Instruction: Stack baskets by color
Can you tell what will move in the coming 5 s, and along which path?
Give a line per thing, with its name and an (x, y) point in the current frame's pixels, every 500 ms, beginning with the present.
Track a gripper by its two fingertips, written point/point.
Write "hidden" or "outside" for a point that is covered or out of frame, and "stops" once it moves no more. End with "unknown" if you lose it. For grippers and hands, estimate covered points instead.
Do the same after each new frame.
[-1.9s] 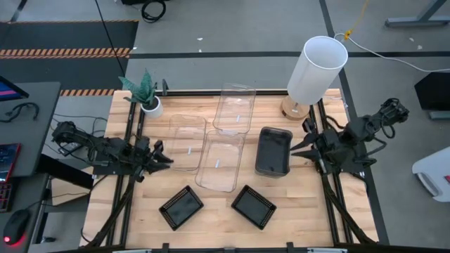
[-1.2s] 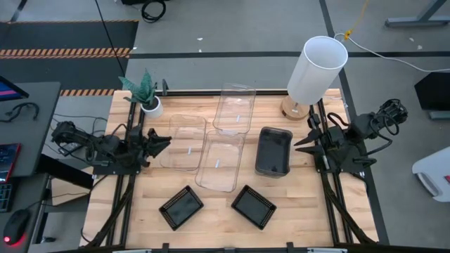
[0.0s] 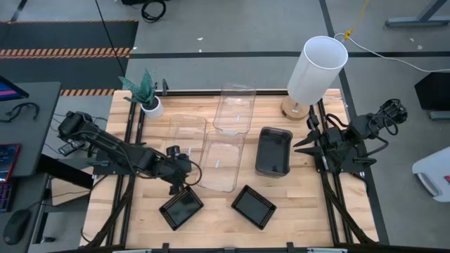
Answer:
clear plastic basket: (184, 143) (182, 143) (180, 143) (179, 141) (180, 138) (192, 135) (213, 147) (215, 152) (216, 156) (215, 159) (217, 161)
robot's left gripper: (188, 167)/(189, 177) (183, 164)/(184, 176) (181, 169)/(181, 176) (181, 172)/(181, 173) (184, 169)/(184, 169) (202, 173)/(202, 173) (217, 183)/(217, 183) (217, 189)/(217, 189) (214, 192)/(214, 192) (215, 185)/(215, 189) (222, 169)/(224, 178)

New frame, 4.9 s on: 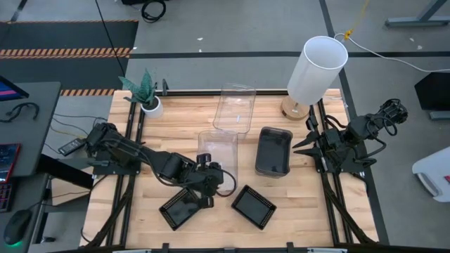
clear plastic basket: (235, 109) (235, 109) (235, 109) (235, 109) (235, 109) (235, 109) (235, 109) (234, 109) (227, 106) (228, 94) (213, 116)
robot's left gripper: (220, 178)/(220, 187) (227, 140)/(230, 145) (241, 121)/(244, 128) (242, 121)/(245, 126) (250, 128)/(252, 133) (238, 132)/(239, 138) (234, 131)/(235, 137) (233, 132)/(233, 137) (232, 133)/(232, 133) (237, 123)/(237, 123) (225, 145)/(225, 145)

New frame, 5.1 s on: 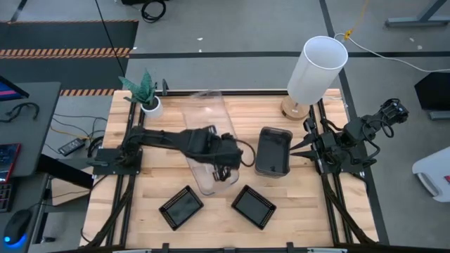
clear plastic basket: (210, 162) (210, 162) (210, 162) (210, 162) (209, 162) (207, 162) (204, 162) (204, 162) (204, 154) (205, 135) (198, 117)
clear plastic basket: (210, 163) (210, 163) (210, 163) (210, 163) (209, 163) (207, 163) (204, 163) (204, 163) (204, 155) (205, 137) (198, 118)
clear plastic basket: (209, 122) (202, 141) (205, 147) (207, 152) (207, 157) (207, 160) (203, 161) (203, 161) (204, 153) (204, 134) (198, 115)
robot's left gripper: (223, 152)/(223, 152) (220, 171)/(220, 171) (222, 179)/(222, 179) (221, 186)/(221, 186) (220, 190)/(220, 192) (212, 183)/(215, 192) (209, 192)/(210, 198) (212, 206)/(212, 208) (213, 195)/(213, 195) (222, 158)/(222, 159) (221, 146)/(221, 146)

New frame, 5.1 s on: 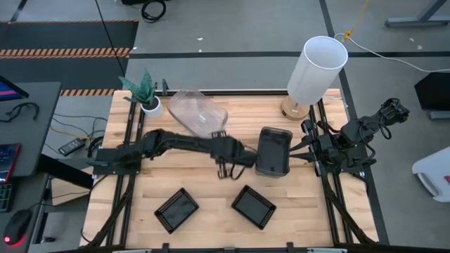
black perforated basket: (176, 211) (176, 211) (176, 211) (176, 211) (176, 211) (178, 210) (181, 208) (184, 206) (205, 198) (231, 189) (249, 192)
robot's left gripper: (221, 156)/(221, 156) (211, 197)/(211, 198) (187, 180)/(187, 181) (169, 193)/(170, 195) (164, 194)/(171, 203) (167, 197)/(173, 204) (173, 196)/(174, 198) (178, 195)/(178, 195) (203, 185)/(203, 185) (227, 175)/(227, 175) (246, 179)/(246, 180)

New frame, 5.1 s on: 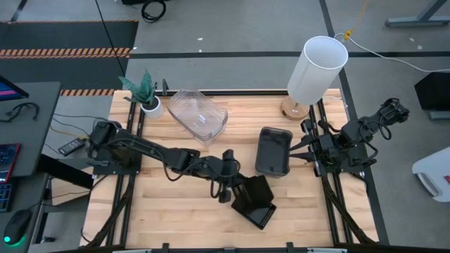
black perforated basket: (252, 193) (261, 200) (252, 204) (245, 210) stops
robot's left gripper: (248, 180)/(248, 181) (260, 186)/(260, 187) (256, 194)/(256, 194) (249, 197)/(249, 197) (249, 197)/(248, 200) (251, 193)/(248, 200) (257, 187)/(256, 193) (253, 188)/(253, 193) (242, 183)/(242, 189) (240, 184)/(239, 190) (244, 175)/(243, 181)
robot's right gripper: (287, 155)/(286, 151) (291, 151)/(290, 147) (292, 151)/(291, 147) (292, 152)/(291, 147) (292, 152)/(291, 147) (292, 152)/(291, 147) (291, 152)/(290, 148) (291, 152)/(290, 148) (290, 155)/(289, 151) (301, 153)/(300, 149) (300, 158)/(299, 154)

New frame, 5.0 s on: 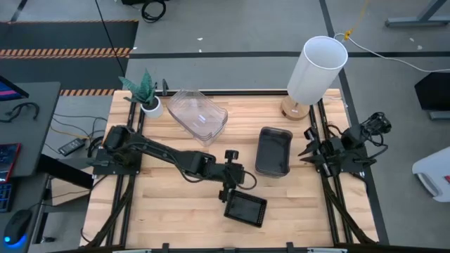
robot's left gripper: (244, 175)/(243, 181) (230, 159)/(230, 165) (208, 147)/(209, 152) (191, 140)/(192, 145) (182, 138)/(182, 143) (183, 147)/(183, 152) (177, 139)/(177, 141) stops
robot's right gripper: (300, 158)/(299, 154) (293, 164)/(291, 160) (288, 157)/(287, 154) (287, 155)/(286, 151) (287, 155)/(286, 151) (288, 153)/(287, 150) stops

